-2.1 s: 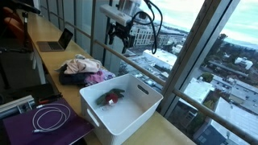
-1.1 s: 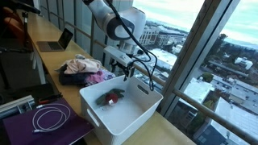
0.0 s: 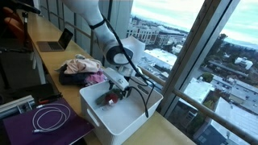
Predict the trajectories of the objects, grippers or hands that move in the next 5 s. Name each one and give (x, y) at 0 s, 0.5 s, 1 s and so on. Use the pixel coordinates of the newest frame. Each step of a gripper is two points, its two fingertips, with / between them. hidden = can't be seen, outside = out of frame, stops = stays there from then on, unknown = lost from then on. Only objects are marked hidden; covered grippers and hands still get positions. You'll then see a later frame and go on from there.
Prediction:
red plush radish with green leaves: (110, 97) (108, 97) (106, 99) (105, 100) (111, 95) (119, 76) (102, 54) (89, 58) (90, 62) hidden hidden
gripper: (121, 99)/(111, 90) (115, 104)/(106, 95) (110, 109)/(104, 101) (109, 106)/(107, 103) (116, 102)/(115, 101) (125, 75)/(124, 74) (102, 54)/(101, 53) (90, 60)/(89, 59) (90, 63)/(87, 62) (92, 63)/(84, 61) (90, 61)/(83, 58)

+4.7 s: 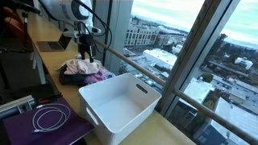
pale peach garment: (82, 66) (82, 67) (82, 67) (81, 68) (82, 67) (86, 60) (98, 46) (112, 20) (126, 9) (122, 30) (123, 54)
dark navy garment: (75, 76) (75, 76) (75, 76) (75, 76) (75, 75) (76, 72) (89, 63) (101, 44) (107, 34) (109, 57) (111, 77)
gripper: (92, 62)/(84, 60) (88, 59)/(81, 56) (83, 62)/(76, 58) (84, 72)/(77, 68) (82, 70)/(79, 68) (84, 57)/(83, 56) (97, 43)/(95, 42) (109, 11)/(107, 11) outside (120, 20)/(118, 20) (124, 49)/(122, 48)

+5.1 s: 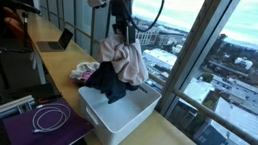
pale peach garment: (125, 60) (124, 68) (130, 63) (147, 40) (165, 16) (153, 26) (129, 48) (129, 65) (126, 95) (125, 107) (125, 107)
dark navy garment: (111, 82) (111, 87) (114, 84) (124, 71) (134, 58) (128, 68) (112, 84) (114, 92) (108, 105) (106, 110) (106, 110)
gripper: (126, 50)/(124, 49) (122, 62)/(120, 61) (134, 47)/(132, 46) outside outside (156, 14)/(152, 15) (132, 40)/(129, 40) (132, 57)/(129, 56) (136, 66)/(130, 63) (141, 57)/(128, 53) (120, 47)/(109, 43)

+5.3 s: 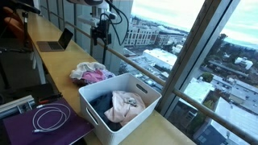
white cloth: (86, 69) (86, 69) (85, 70) (85, 71) (85, 71) (85, 68) (90, 56) (100, 31) (108, 13) hidden hidden
bright pink garment: (92, 77) (92, 77) (92, 77) (91, 77) (91, 77) (88, 75) (88, 66) (97, 47) (113, 27) (128, 18) (135, 18)
purple floral garment: (102, 77) (102, 77) (102, 77) (101, 78) (100, 78) (98, 77) (99, 72) (111, 58) (133, 49) (155, 48) (159, 48)
gripper: (106, 50)/(96, 46) (97, 62)/(88, 58) (92, 76)/(84, 71) (92, 83)/(84, 78) (90, 80)/(87, 77) (88, 73)/(88, 73) (93, 58)/(93, 58) (109, 33)/(109, 33) (132, 5)/(132, 5) outside outside

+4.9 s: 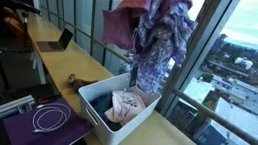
white cloth: hidden hidden (133, 24) (124, 52) (113, 91) stops
bright pink garment: (135, 16) (132, 32) (127, 47) (121, 70) (119, 102) stops
purple floral garment: (160, 46) (151, 60) (142, 73) (132, 88) (124, 109) stops
gripper: outside (159, 7)/(159, 7) (146, 31)/(146, 31) (139, 42)/(138, 41) (144, 40)/(134, 37) (129, 38)/(117, 34) (101, 52)/(92, 48) (85, 68)/(77, 63) (83, 73)/(75, 69) (87, 73)/(77, 69) (84, 80)/(75, 76)

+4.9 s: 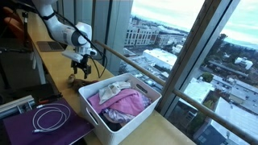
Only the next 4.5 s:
brown plush animal: (80, 84) (80, 84) (81, 80) (83, 73) (84, 67) (96, 50) (124, 44) (136, 59) (127, 94) (127, 94)
gripper: (85, 78)/(76, 74) (82, 84)/(73, 79) (81, 87)/(74, 81) (79, 86)/(77, 83) (83, 73)/(81, 71) (95, 49)/(93, 48) (125, 42)/(123, 41) (137, 59)/(134, 56) (147, 63)/(138, 57) (122, 56)/(113, 50)

